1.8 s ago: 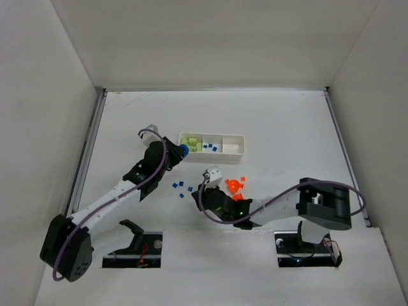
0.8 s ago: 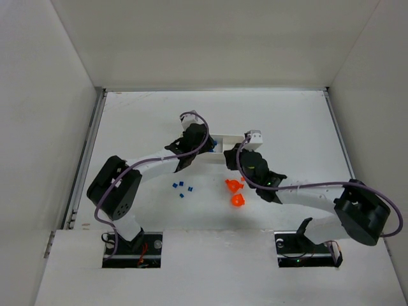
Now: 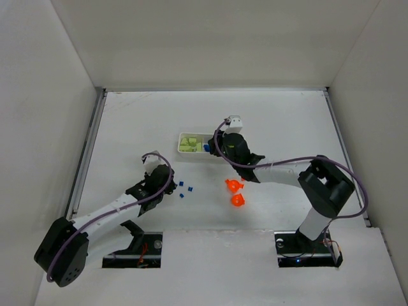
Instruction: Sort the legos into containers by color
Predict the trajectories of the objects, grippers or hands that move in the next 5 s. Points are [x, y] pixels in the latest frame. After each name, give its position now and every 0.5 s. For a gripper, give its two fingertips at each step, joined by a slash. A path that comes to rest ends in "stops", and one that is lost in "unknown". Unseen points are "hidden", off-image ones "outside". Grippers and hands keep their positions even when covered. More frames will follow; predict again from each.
robot's left gripper: [165, 182]/[172, 180] [169, 187]/[176, 185] [172, 183]/[177, 182] [171, 183]/[176, 182] [174, 186]/[180, 185] [169, 179]/[172, 178] [162, 170]/[166, 168] [171, 154]/[174, 152] [198, 144]/[201, 143] [203, 144]/[211, 142] [184, 161]/[190, 159]
robot's right gripper: [209, 141]/[216, 140] [202, 168]/[208, 167] [193, 195]/[199, 192] [186, 202]/[192, 198] [184, 201]/[191, 197] [181, 199]/[187, 195] [180, 193]/[183, 191] [184, 193]/[185, 193] [199, 186]/[200, 185] [218, 165]/[220, 164] [214, 145]/[216, 145]

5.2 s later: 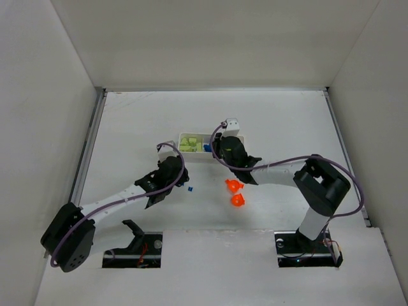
small blue lego brick: [182, 183] hidden hidden hidden hidden hidden hidden hidden [218, 146] [219, 143] hidden
robot's left gripper: [179, 172]/[186, 170] [178, 183]/[186, 182] [179, 182]/[183, 181] [170, 172]/[173, 171] [169, 172]/[172, 171] [168, 172]/[172, 171] [170, 170]/[174, 169] [201, 149]/[204, 148] [206, 143]/[214, 141] [198, 168]/[205, 167] [217, 192]/[225, 194]
robot's right gripper: [213, 143]/[215, 142] [211, 145]/[216, 144] [200, 182]/[206, 180] [187, 194]/[194, 192] [187, 190]/[192, 188] [185, 187]/[192, 185] [192, 187]/[195, 187] [215, 181]/[218, 181] [230, 161]/[233, 161] [215, 143]/[218, 143] [218, 142]/[225, 143]

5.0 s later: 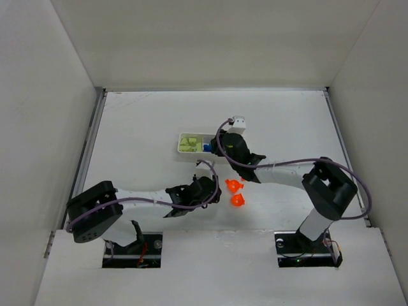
round orange lego piece: [233, 185] [233, 185] [234, 185] [237, 185] [233, 179] [229, 159] [231, 145] [233, 149] stops
round orange lego piece: [237, 200] [237, 200] [237, 200] [237, 200] [237, 199] [237, 194] [239, 180] [239, 152] [235, 149] stops
robot's left gripper: [213, 189]/[221, 191] [227, 189]/[234, 190] [228, 188]/[235, 188] [233, 186]/[235, 186] [230, 181]/[231, 181] [224, 152]/[226, 152] [224, 145]/[229, 144] [217, 162]/[223, 162] [217, 184]/[226, 187] [223, 181]/[231, 184] [225, 179]/[230, 181]
robot's right gripper: [212, 140]/[220, 141] [242, 161]/[249, 163] [248, 179]/[254, 181] [241, 197]/[247, 198] [240, 198]/[242, 199] [241, 191]/[241, 192] [247, 178]/[247, 178] [244, 148]/[244, 148] [239, 141]/[244, 142] [243, 165]/[247, 166] [244, 178]/[249, 179]

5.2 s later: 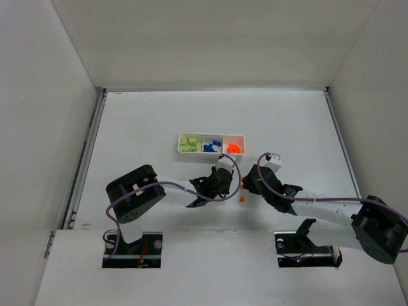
robot's left gripper: [226, 179]/[230, 181] [223, 180]/[226, 181] [213, 176]/[216, 177] [213, 177]/[219, 178] [214, 182]/[222, 185] [217, 182]/[223, 184] [216, 180]/[223, 183] [218, 178]/[221, 180] [217, 173]/[220, 174] [222, 149]/[226, 149] [229, 147]/[237, 148]
robot's right gripper: [243, 179]/[249, 181] [238, 184]/[244, 186] [238, 183]/[242, 183] [237, 183]/[242, 184] [238, 180]/[241, 181] [238, 149]/[241, 150] [237, 151]/[244, 153] [240, 174]/[246, 175] [240, 194]/[248, 195] [239, 198]/[247, 198] [238, 198]/[246, 199]

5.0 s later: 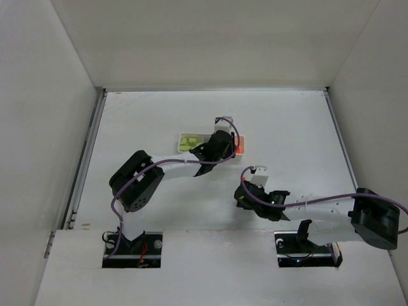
robot's left gripper: [230, 147]/[235, 147] [224, 147]/[232, 148] [206, 156]/[216, 156] [203, 158]/[212, 158] [209, 174]/[219, 176] [225, 183]/[236, 186] [236, 182]/[245, 186] [239, 180]/[246, 182] [240, 177]/[246, 178] stops
robot's right gripper: [238, 198]/[246, 198] [237, 199]/[243, 199] [239, 200]/[242, 200] [238, 193]/[241, 194] [236, 149]/[239, 149] [232, 142]/[238, 142] [248, 148]/[254, 149] [254, 156]/[260, 158] [263, 152]/[269, 155] [263, 154]/[269, 157] [266, 151]/[272, 154]

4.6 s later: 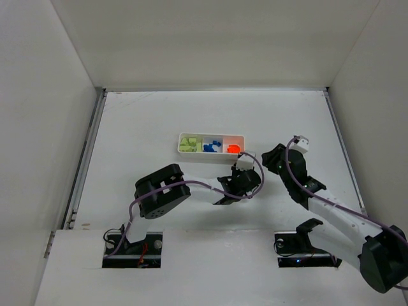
robot's left gripper: [243, 177]/[248, 179] [243, 178]/[246, 179] [238, 180]/[241, 181] [236, 173]/[241, 175] [235, 184]/[242, 187] [238, 182]/[242, 183] [237, 176]/[240, 177] [232, 142]/[237, 142] [218, 145]/[237, 147] [168, 156]/[191, 152] [138, 177]/[159, 165]
robot's right gripper: [263, 154]/[269, 157] [266, 151]/[272, 154] [266, 151]/[272, 154] [266, 151]/[273, 154] [266, 151]/[272, 154] [265, 151]/[272, 155] [266, 153]/[272, 157] [266, 158]/[273, 161] [266, 158]/[272, 161] [269, 161]/[271, 162] [271, 167]/[279, 171]

